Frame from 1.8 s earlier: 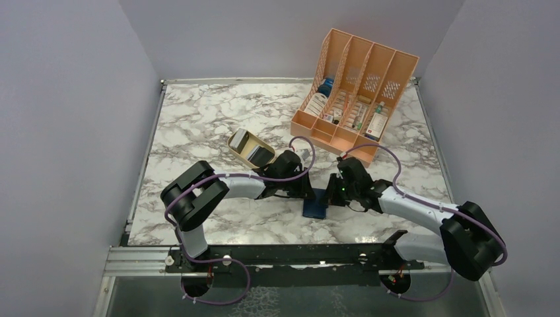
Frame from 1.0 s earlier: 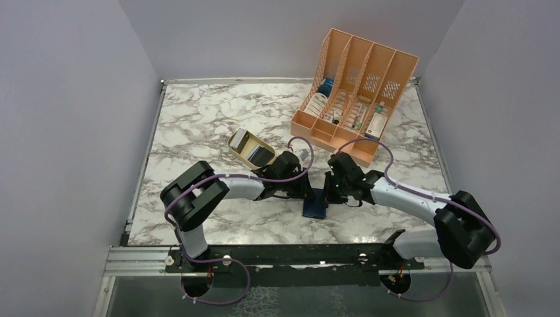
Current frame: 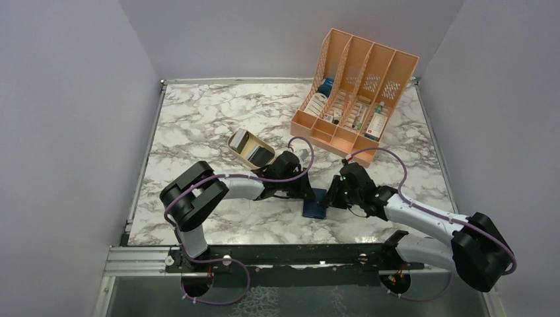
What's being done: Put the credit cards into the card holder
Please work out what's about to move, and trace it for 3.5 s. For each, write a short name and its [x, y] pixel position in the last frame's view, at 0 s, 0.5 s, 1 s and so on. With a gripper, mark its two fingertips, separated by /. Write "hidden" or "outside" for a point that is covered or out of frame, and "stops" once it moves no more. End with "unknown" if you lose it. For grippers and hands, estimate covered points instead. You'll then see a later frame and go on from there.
robot's left gripper: [313, 196]/[314, 196] [313, 196]/[314, 196] [313, 196]/[314, 196] [313, 196]/[314, 196] [313, 196]/[314, 196] [312, 196]/[314, 196] [294, 172]/[311, 175] [264, 141]/[288, 147]
robot's right gripper: [322, 201]/[324, 202] [320, 200]/[322, 201] [318, 200]/[320, 201] [318, 200]/[320, 201] [318, 200]/[319, 201] [318, 199]/[320, 199] [319, 177]/[333, 179] [341, 154]/[360, 156]

